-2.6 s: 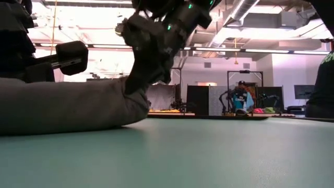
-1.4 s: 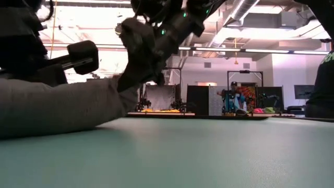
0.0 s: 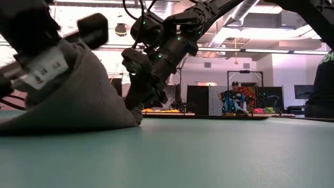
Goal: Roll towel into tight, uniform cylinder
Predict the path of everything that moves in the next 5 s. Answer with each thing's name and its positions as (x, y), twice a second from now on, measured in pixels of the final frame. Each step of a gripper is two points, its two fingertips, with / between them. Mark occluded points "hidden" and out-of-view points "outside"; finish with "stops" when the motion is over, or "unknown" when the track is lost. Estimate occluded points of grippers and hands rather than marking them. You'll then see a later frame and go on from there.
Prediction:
gray towel: (70, 97) (65, 101) (60, 105) (59, 111) (71, 116) (72, 113) (73, 111) (73, 112) (71, 111) (81, 110) (99, 109)
robot's left gripper: (95, 90)/(95, 90) (80, 43)/(80, 43) (99, 41)/(99, 41) (85, 82)/(85, 82) (59, 125)/(59, 125) (20, 139)/(20, 139) (4, 145)/(4, 145) (7, 144)/(7, 144) (57, 106)/(57, 106) (46, 99)/(46, 99) (60, 98)/(60, 98)
robot's right gripper: (126, 113)/(128, 114) (127, 113)/(128, 114) (127, 113)/(128, 114) (128, 115)/(130, 116) (129, 98)/(132, 102) (115, 74)/(116, 76) (91, 94)/(92, 94) (80, 115)/(80, 115) (108, 130)/(108, 130) (130, 137)/(131, 137) (159, 104)/(160, 104)

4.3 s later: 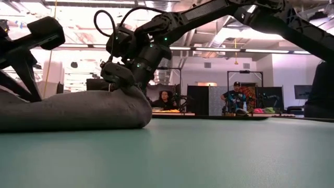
gray towel: (73, 111) (92, 109) (99, 109) (99, 109) (99, 110) (97, 113) (97, 113) (100, 115) (106, 117) (111, 117) (112, 118)
robot's left gripper: (48, 99)/(48, 99) (52, 100)/(52, 100) (68, 96)/(68, 96) (70, 96)/(70, 96) (70, 96)/(70, 96) (74, 95)/(74, 95) (105, 85)/(105, 85) (111, 99)/(111, 99) (109, 126)/(109, 126) (108, 129)/(108, 129) (104, 131)/(104, 131)
robot's right gripper: (122, 137)/(122, 137) (156, 121)/(156, 121) (159, 77)/(159, 77) (148, 34)/(148, 35) (137, 81)/(137, 81) (142, 115)/(142, 115) (143, 117)/(143, 117) (143, 117)/(143, 117) (139, 89)/(139, 89) (142, 98)/(143, 98) (153, 110)/(153, 110)

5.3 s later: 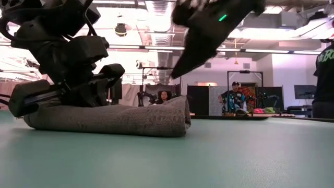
gray towel: (111, 119) (110, 119) (109, 119) (109, 119) (105, 115) (102, 111) (96, 108) (93, 107) (96, 108) (96, 111) (102, 112)
robot's left gripper: (102, 131)/(102, 131) (104, 130)/(104, 130) (104, 130)/(104, 130) (104, 130)/(104, 130) (104, 130)/(104, 130) (96, 133)/(96, 133) (89, 134)/(89, 134) (89, 104)/(89, 104) (99, 32)/(99, 32) (110, 81)/(110, 81) (95, 106)/(95, 106)
robot's right gripper: (168, 78)/(168, 78) (189, 93)/(175, 86) (185, 136)/(165, 112) (184, 133)/(168, 109) (176, 121)/(175, 119) (175, 87)/(176, 87) (180, 110)/(180, 110) (186, 118)/(186, 118) (180, 116)/(181, 116) (178, 115)/(179, 115) (178, 113)/(178, 113)

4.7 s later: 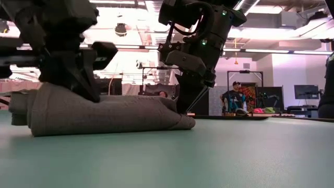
gray towel: (97, 114) (105, 110) (104, 112) (97, 113) (94, 113) (93, 113) (97, 112) (104, 111) (110, 111) (113, 111) (115, 110)
robot's left gripper: (103, 93)/(103, 93) (90, 113)/(90, 113) (78, 121)/(78, 121) (59, 130)/(59, 130) (58, 131)/(58, 131) (60, 131)/(60, 131) (61, 131)/(61, 131) (68, 128)/(68, 128) (75, 125)/(75, 125) (80, 120)/(80, 120) (81, 120)/(81, 120)
robot's right gripper: (178, 115)/(179, 115) (176, 94)/(176, 94) (181, 73)/(179, 73) (188, 87)/(172, 80) (183, 116)/(166, 101) (181, 90)/(168, 78) (139, 81)/(138, 81) (134, 92)/(134, 92) (137, 109)/(137, 109) (157, 125)/(157, 125) (170, 121)/(169, 120)

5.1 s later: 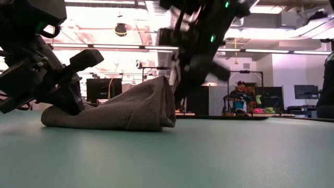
gray towel: (115, 110) (115, 110) (114, 111) (113, 113) (109, 115) (105, 115) (92, 106) (83, 105) (73, 106) (70, 103) (68, 104)
robot's left gripper: (81, 120)/(81, 120) (80, 121)/(80, 121) (79, 121)/(79, 121) (79, 122)/(79, 122) (78, 122)/(78, 122) (76, 124)/(76, 124) (55, 126)/(55, 126) (31, 126)/(31, 126) (21, 122)/(21, 122) (46, 97)/(46, 97) (95, 63)/(95, 63)
robot's right gripper: (171, 108)/(170, 107) (177, 44)/(164, 39) (164, 106)/(146, 82) (177, 109)/(159, 87) (169, 124)/(152, 103) (164, 125)/(162, 121) (160, 102)/(159, 102) (159, 71)/(159, 72) (140, 74)/(140, 75) (134, 72)/(135, 73) (138, 84)/(138, 85)

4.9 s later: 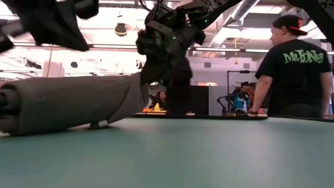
gray towel: (68, 104) (70, 102) (78, 104) (86, 104) (93, 103) (90, 103) (87, 104) (77, 104) (71, 105) (66, 104) (66, 102)
robot's left gripper: (91, 44)/(91, 44) (87, 89)/(87, 89) (79, 110)/(79, 110) (80, 111)/(80, 111) (72, 103)/(72, 103) (81, 97)/(81, 97) (81, 98)/(81, 98) (73, 104)/(73, 104) (72, 105)/(72, 105) (70, 109)/(70, 109) (74, 108)/(74, 108)
robot's right gripper: (137, 84)/(137, 85) (138, 82)/(139, 83) (141, 83)/(141, 85) (142, 89)/(143, 90) (138, 99)/(139, 100) (131, 90)/(132, 92) (130, 84)/(132, 90) (137, 77)/(137, 87) (145, 86)/(137, 86) (137, 83)/(125, 78) (137, 82)/(136, 82)

